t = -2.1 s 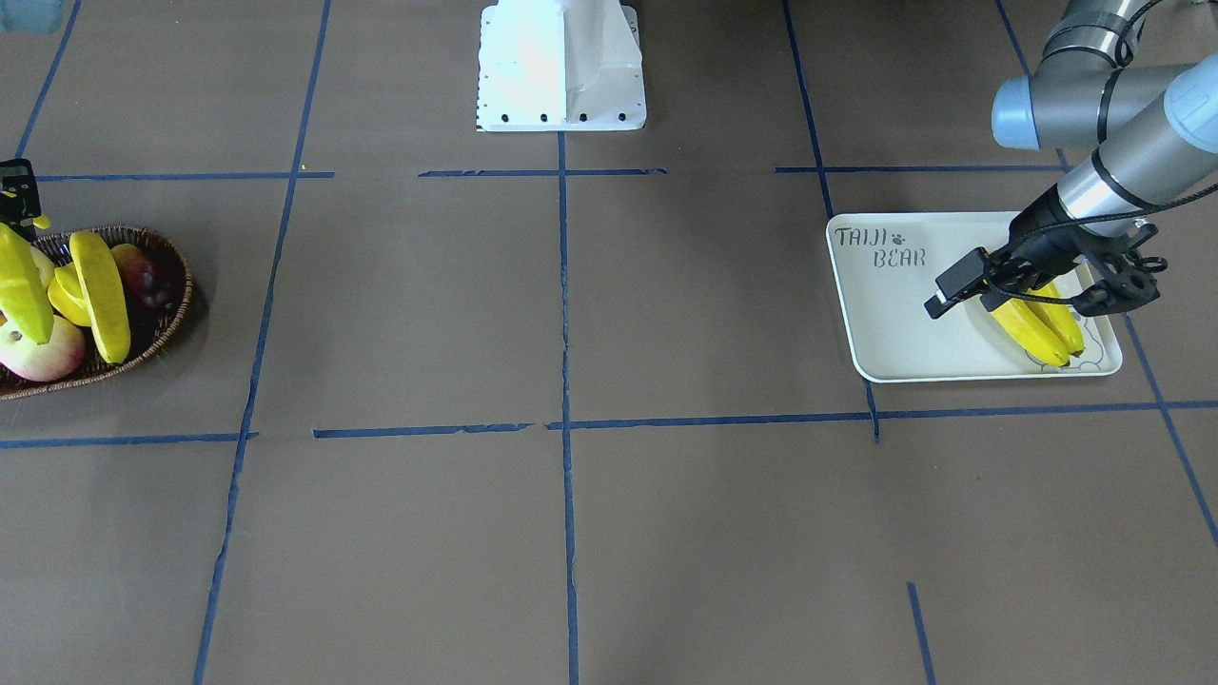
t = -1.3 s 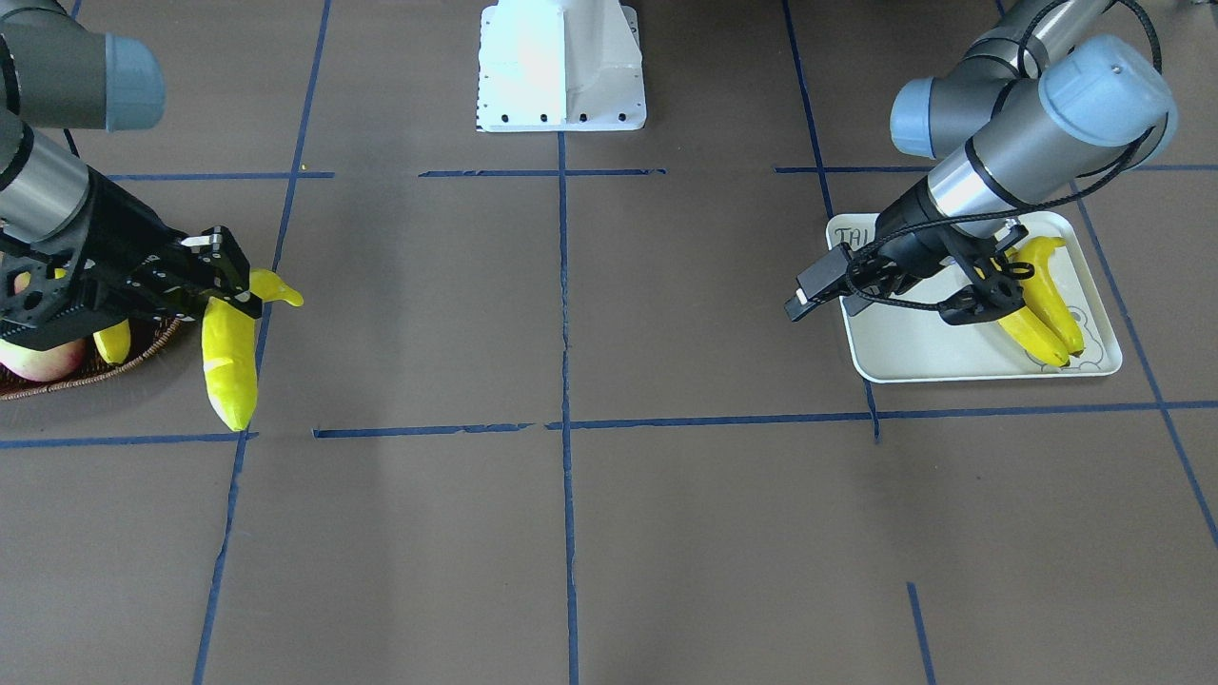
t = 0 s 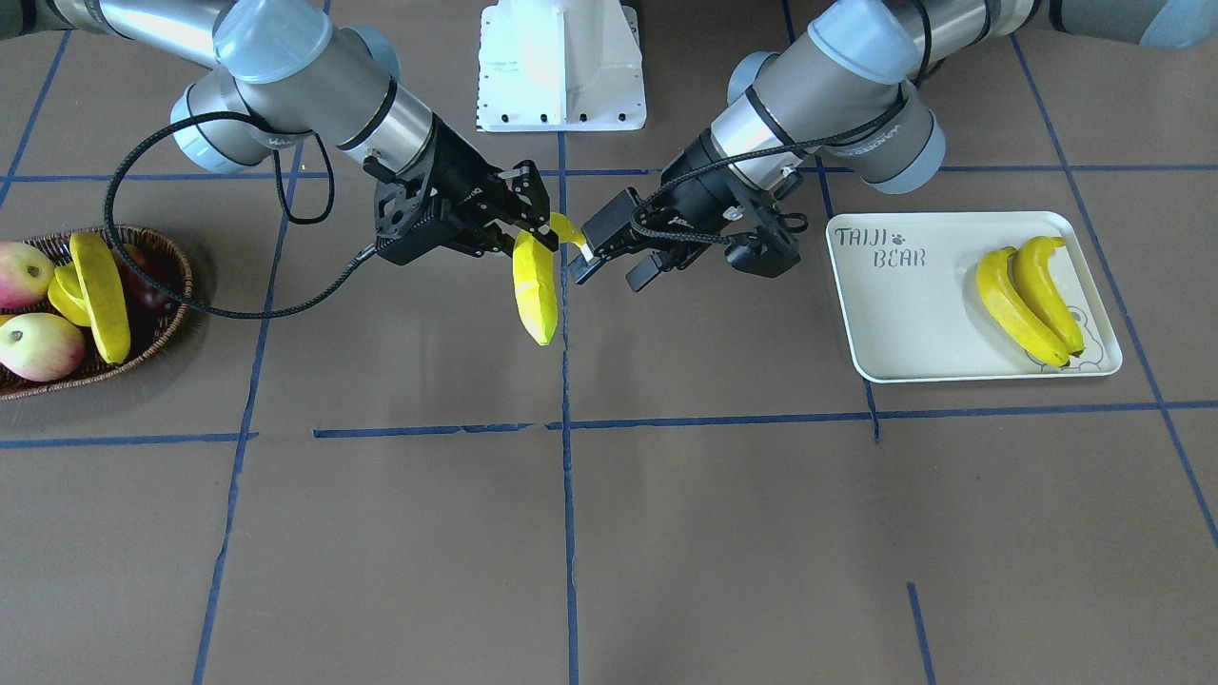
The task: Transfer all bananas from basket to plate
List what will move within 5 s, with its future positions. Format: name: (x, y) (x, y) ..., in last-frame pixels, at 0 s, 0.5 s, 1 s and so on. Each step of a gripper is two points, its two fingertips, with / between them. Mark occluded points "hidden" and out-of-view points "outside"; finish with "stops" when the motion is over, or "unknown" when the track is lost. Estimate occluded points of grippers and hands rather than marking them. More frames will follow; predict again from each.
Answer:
bright yellow banana: (539, 278) (553, 270) (567, 263) (576, 258) (578, 257) (577, 257) (576, 257) (598, 256) (682, 252) (765, 248) (844, 249)
robot's left gripper: (624, 289)/(571, 281) (609, 294)/(555, 288) (594, 283)/(541, 277) (581, 281)/(540, 276) (578, 279)/(540, 275) (574, 280)/(543, 277) (570, 280)/(545, 277) (571, 280)/(549, 277) (619, 305)/(598, 306) (746, 311)/(728, 324) (861, 281)/(841, 295)
robot's right gripper: (557, 245)/(531, 258) (587, 222)/(562, 236) (590, 221)/(565, 236) (590, 223)/(565, 237) (593, 220)/(568, 235) (593, 220)/(568, 234) (595, 219)/(570, 233) (606, 208)/(550, 241) (541, 267)/(472, 291) (416, 342)/(336, 350) (268, 369)/(174, 379)

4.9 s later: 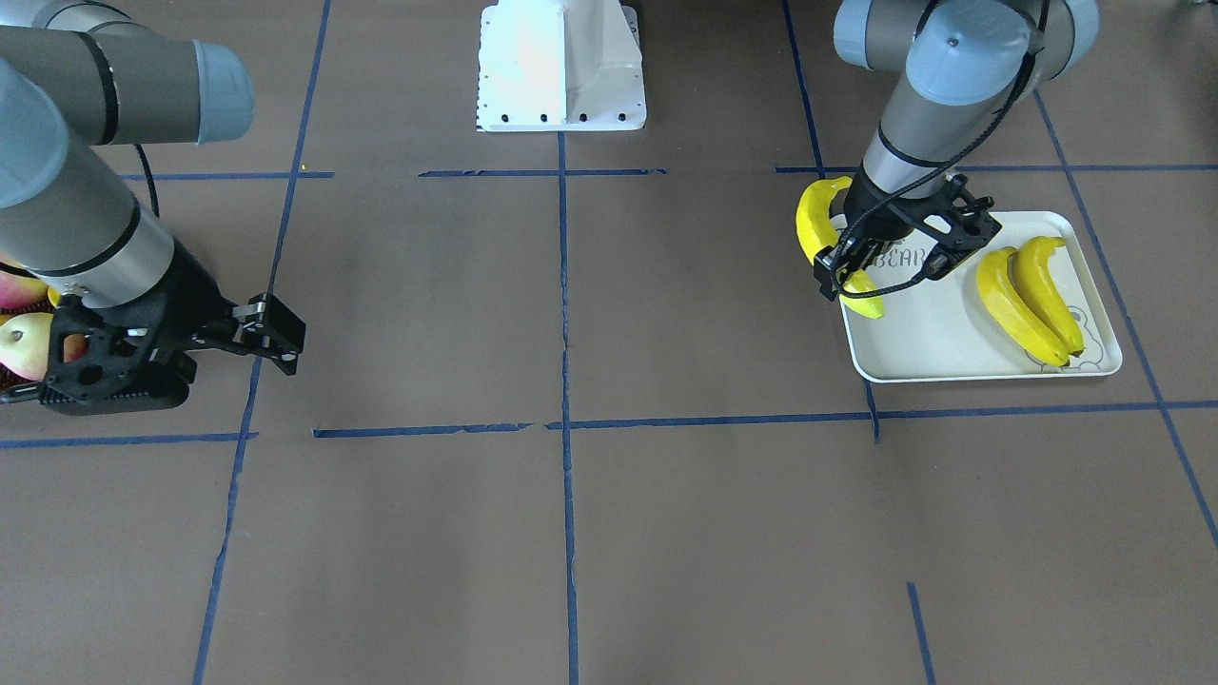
bright yellow banana: (832, 245) (893, 261) (943, 278) (969, 295) (985, 308) stops
robot's left gripper: (841, 284)/(821, 298) (917, 277)/(896, 288) (951, 316)/(931, 328) (986, 332)/(968, 345) (1000, 344)/(979, 358) (1061, 335)/(1018, 364) (1058, 310)/(1011, 329) (1033, 295)/(975, 295) (1014, 295)/(955, 293) stops
robot's right gripper: (300, 365)/(209, 373) (168, 381)/(65, 398) (155, 382)/(51, 400) (156, 381)/(51, 399) (156, 381)/(52, 399) (158, 377)/(54, 394) (149, 355)/(46, 372) (111, 285)/(14, 296) (129, 261)/(38, 271) (143, 244)/(59, 257) (129, 239)/(55, 255)

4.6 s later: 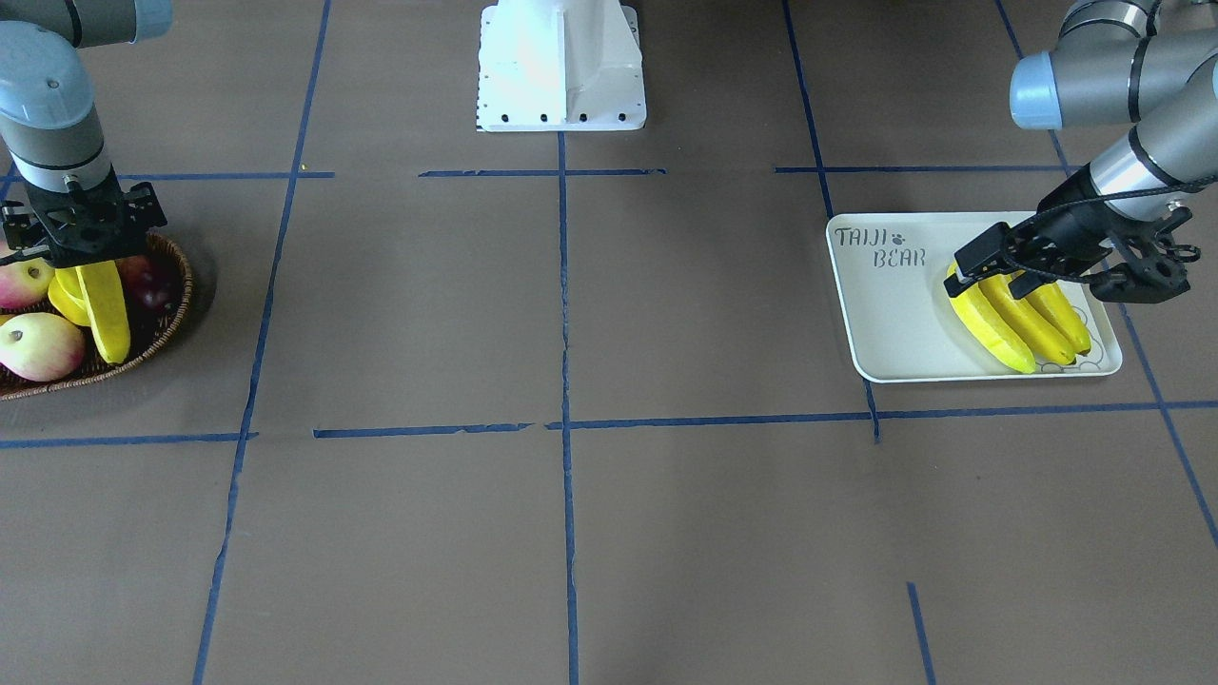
darker yellow banana: (101, 295) (101, 295) (101, 295) (97, 292) (78, 277) (104, 291) (141, 312) (173, 332) (238, 342) (336, 334) (415, 312)
robot's left gripper: (1007, 296)/(948, 293) (1007, 296)/(948, 294) (1007, 297)/(948, 295) (1007, 297)/(948, 295) (1006, 296)/(947, 294) (1004, 297)/(945, 294) (1001, 300)/(942, 296) (994, 303)/(935, 300) (933, 303)/(874, 298) (860, 298)/(796, 284) (789, 301)/(729, 285)
robot's right gripper: (140, 240)/(57, 255) (127, 240)/(56, 255) (115, 246)/(65, 257) (109, 250)/(74, 258) (90, 230)/(51, 237) (115, 226)/(74, 232) (169, 257)/(126, 259) (230, 286)/(189, 286) (305, 300)/(269, 302) (396, 280)/(366, 289) (480, 246)/(456, 261)

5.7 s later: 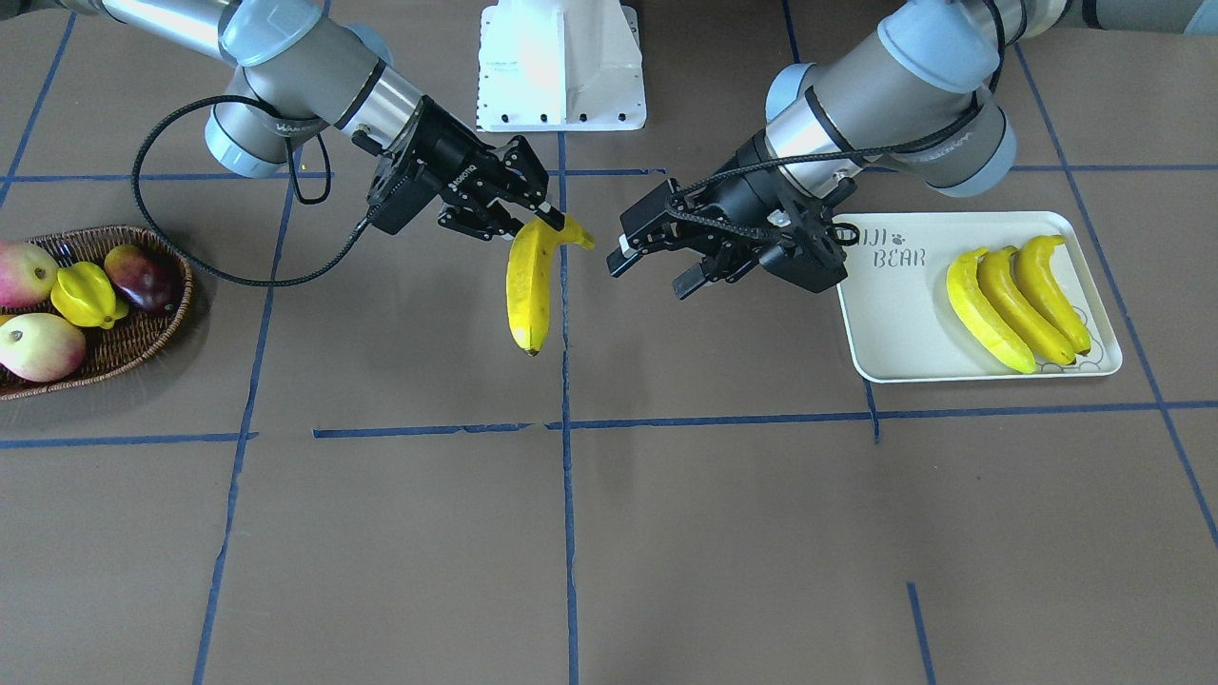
darker yellow banana: (533, 280) (546, 273) (559, 266) (572, 259) (573, 256) (573, 255) (574, 255) (575, 255) (577, 256) (582, 258) (617, 288)
robot's left gripper: (666, 293)/(606, 272) (626, 289)/(565, 270) (596, 287)/(534, 269) (585, 281)/(525, 264) (573, 282)/(531, 270) (573, 282)/(533, 270) (570, 281)/(533, 270) (563, 281)/(539, 274) (564, 282)/(541, 276) (569, 286)/(547, 280) (609, 309)/(588, 306)
robot's right gripper: (566, 225)/(543, 242) (585, 212)/(562, 230) (604, 200)/(582, 219) (606, 199)/(583, 218) (606, 198)/(583, 217) (605, 195)/(583, 214) (604, 194)/(582, 213) (604, 194)/(582, 213) (611, 186)/(577, 216) (589, 216)/(534, 251) (541, 265)/(479, 287)

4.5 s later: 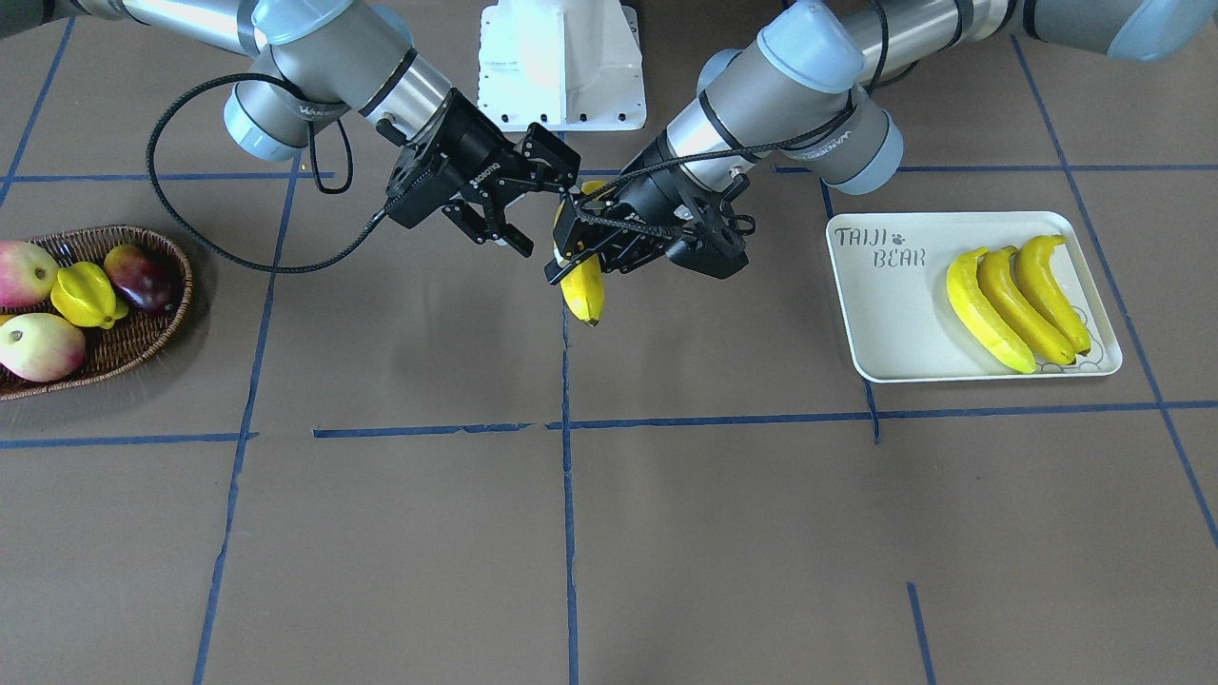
darker yellow banana: (580, 257) (616, 287) (657, 306) (701, 319) (765, 292) (830, 262) (879, 253) (902, 275) (924, 298) (926, 305) (925, 308)
robot's left gripper: (568, 285)/(546, 280) (607, 308)/(586, 305) (654, 330)/(634, 330) (704, 343)/(684, 349) (777, 299)/(754, 308) (841, 262)/(815, 270) (887, 260)/(862, 266) (906, 293)/(885, 299) (931, 321)/(911, 328) (944, 331)/(914, 341) (982, 332)/(935, 348)
robot's right gripper: (592, 212)/(537, 249) (542, 264)/(481, 286) (512, 280)/(448, 297) (466, 302)/(395, 311) (386, 322)/(306, 326) (273, 345)/(180, 352) (94, 341)/outside (4, 329)/outside stops

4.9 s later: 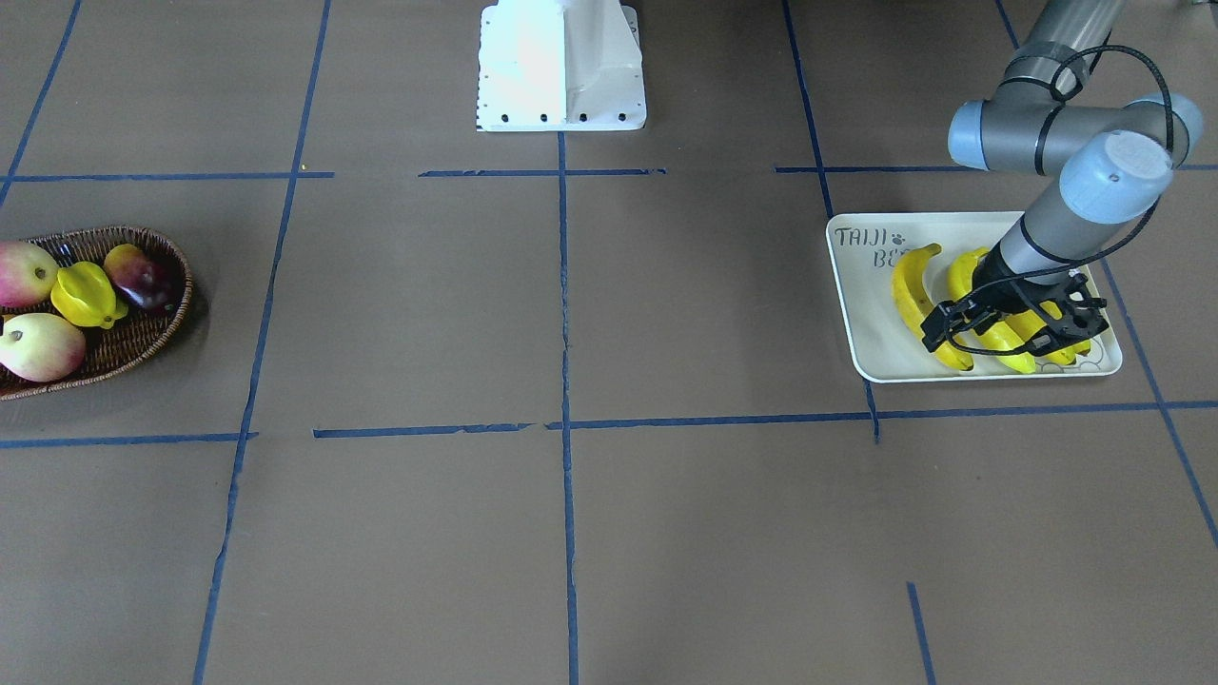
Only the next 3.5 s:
robot's left gripper: (961, 334)/(924, 347) (1086, 333)/(1024, 341) outside/(1192, 295) outside outside outside outside outside

